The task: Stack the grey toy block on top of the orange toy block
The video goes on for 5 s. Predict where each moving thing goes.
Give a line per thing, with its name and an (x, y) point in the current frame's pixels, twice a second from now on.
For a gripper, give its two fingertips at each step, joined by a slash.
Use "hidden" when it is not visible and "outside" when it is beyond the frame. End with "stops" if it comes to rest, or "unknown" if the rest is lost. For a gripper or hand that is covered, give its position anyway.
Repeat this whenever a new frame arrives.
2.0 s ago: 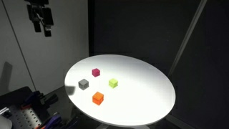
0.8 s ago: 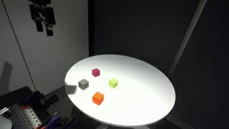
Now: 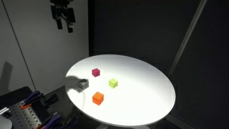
gripper: (70, 33)/(61, 30) (80, 41)/(71, 37) (85, 50)/(76, 46) (85, 55)/(76, 51) (85, 55)/(76, 51) (86, 57)/(77, 52) (86, 64)/(78, 59) (88, 69)/(79, 64) (90, 71)/(81, 67) (91, 75)/(83, 70) (90, 76)/(83, 72)

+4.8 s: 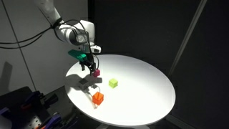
grey toy block: (83, 84) (83, 84) (83, 84) (83, 84) (83, 84) (83, 84) (81, 82) (81, 76) (84, 70) (87, 68) (92, 68)
gripper: (91, 75)/(84, 71) (88, 79)/(81, 74) (88, 82)/(81, 77) (88, 84)/(82, 78) (88, 85)/(82, 80) (87, 85)/(83, 82) (84, 84)/(80, 81) (85, 77)/(81, 74) (88, 70)/(84, 67) (91, 68)/(87, 65) (96, 68)/(92, 65)

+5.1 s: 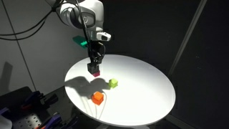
grey toy block: (93, 68) (98, 71) (99, 75) (99, 80) (99, 83) (98, 86) (97, 89) (95, 92) (96, 93) stops
gripper: (96, 68)/(93, 65) (101, 71)/(97, 67) (102, 76)/(98, 72) (102, 80)/(98, 76) (103, 84)/(98, 79) (102, 87)/(98, 83) (100, 90)/(96, 85) (99, 93)/(95, 88) (100, 93)/(96, 88) stops

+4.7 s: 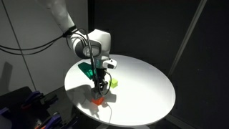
gripper: (101, 94)/(96, 89) (102, 94)/(96, 88) (102, 94)/(95, 86) (100, 90)/(93, 83) (101, 81)/(94, 74) (97, 73)/(90, 68) (91, 69)/(84, 63) (87, 64)/(80, 59) (84, 60)/(77, 55) (82, 58)/(75, 53) (82, 58)/(75, 53)

